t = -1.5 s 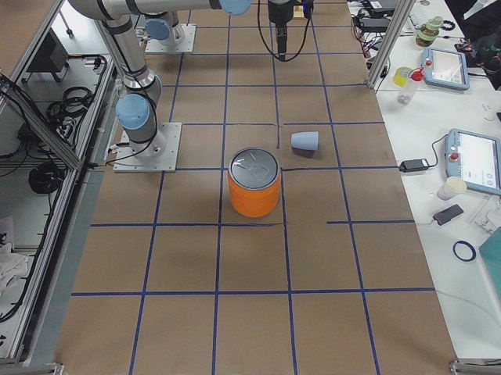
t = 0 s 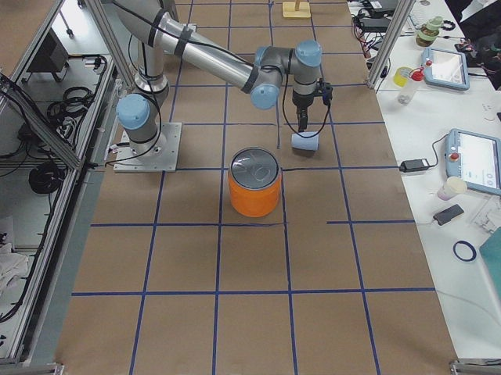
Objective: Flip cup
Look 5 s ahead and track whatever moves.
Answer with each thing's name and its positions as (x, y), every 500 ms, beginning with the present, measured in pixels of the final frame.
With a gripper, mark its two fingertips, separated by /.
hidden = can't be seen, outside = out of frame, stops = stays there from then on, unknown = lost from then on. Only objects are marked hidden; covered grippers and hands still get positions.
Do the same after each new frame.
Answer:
light blue cup: (305, 141) (305, 141) (305, 139) (307, 119) (298, 96) (285, 71) (280, 69) stops
left gripper: (303, 131)/(301, 120) (304, 141)/(302, 130) (305, 148)/(303, 137) (308, 127)/(304, 117) (301, 101)/(294, 94) (291, 73)/(279, 70) (287, 70)/(274, 69) (286, 71)/(272, 71) (286, 58)/(269, 58) (285, 46)/(265, 46) (283, 39)/(263, 38)

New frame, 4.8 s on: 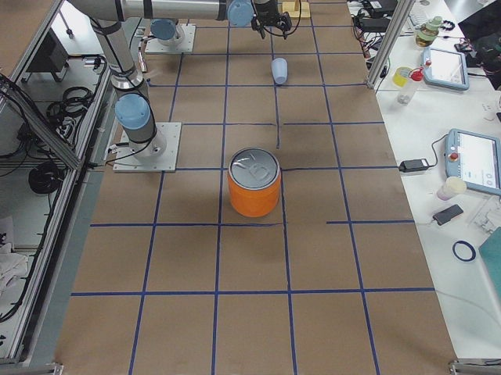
light blue cup: (279, 71) (279, 71) (279, 71) (279, 71) (279, 71) (281, 71) (287, 58) (294, 42) (302, 26) stops
left gripper: (285, 38)/(263, 38) (279, 41)/(264, 37) (274, 44)/(265, 36) (272, 49)/(266, 41) (270, 53)/(268, 46) stops
right gripper: outside outside (283, 46)/(283, 40) (282, 54)/(283, 49) (282, 62)/(283, 58) (282, 65)/(283, 62) (288, 53)/(288, 52) (295, 38)/(295, 39) (301, 23)/(301, 26) stops

